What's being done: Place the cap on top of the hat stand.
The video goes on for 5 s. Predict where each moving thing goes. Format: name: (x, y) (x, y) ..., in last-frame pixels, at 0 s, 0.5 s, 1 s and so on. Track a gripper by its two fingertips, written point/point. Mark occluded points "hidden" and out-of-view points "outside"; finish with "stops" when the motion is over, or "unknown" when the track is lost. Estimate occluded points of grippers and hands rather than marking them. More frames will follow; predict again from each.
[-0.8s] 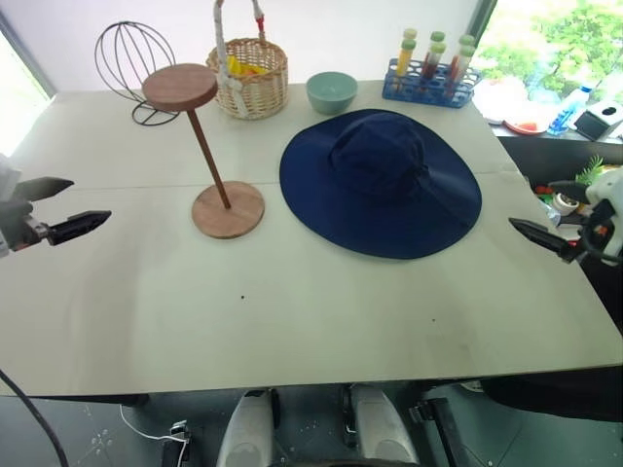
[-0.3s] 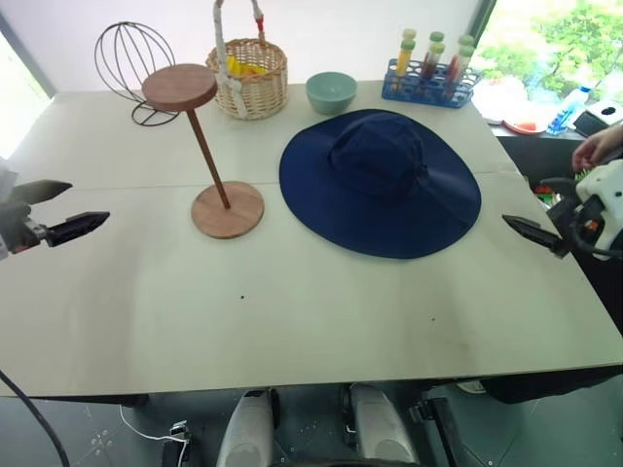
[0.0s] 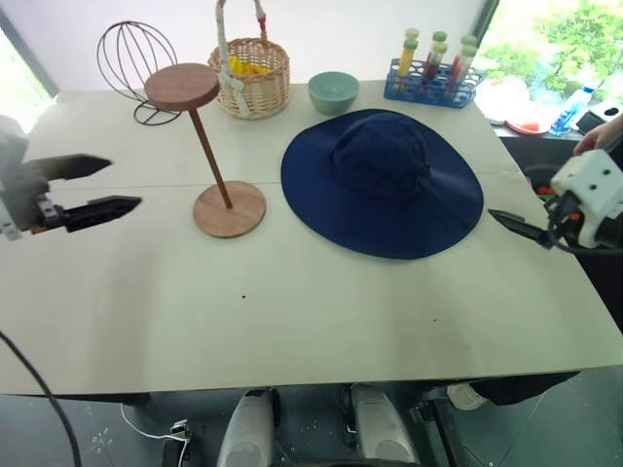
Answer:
navy blue wide-brim hat: (380, 182) (380, 182) (380, 182) (370, 182) (365, 180) (364, 174) (368, 170) (365, 139) (360, 102) (355, 64) (297, 51)
left gripper: (112, 161)/(142, 199) (218, 207)/(224, 260) (225, 192)/(233, 244) (221, 184)/(231, 234) (218, 181)/(230, 230) (209, 172)/(224, 220) (216, 166)/(230, 215) (207, 146)/(224, 195) (194, 123)/(215, 172) (180, 100)/(205, 148) outside
right gripper: (524, 169)/(487, 209) (449, 214)/(418, 255) (409, 220)/(392, 258) (390, 208)/(378, 246) (384, 196)/(372, 234) (377, 203)/(372, 218) (377, 207)/(374, 212) (391, 160)/(390, 165) (407, 102)/(408, 106) (423, 43)/(426, 48) outside

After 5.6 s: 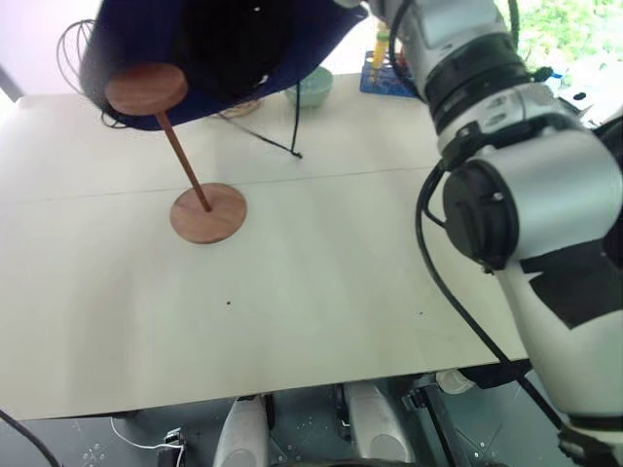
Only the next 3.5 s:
navy blue wide-brim hat: (216, 41) (191, 60) (188, 90) (185, 119) (181, 148) (176, 167) (176, 155) (179, 159)
right gripper: outside outside outside (267, 79)/(265, 86) (270, 140)/(267, 149) (274, 184)/(271, 196) (339, 156)/(331, 182) (415, 130)/(412, 154)

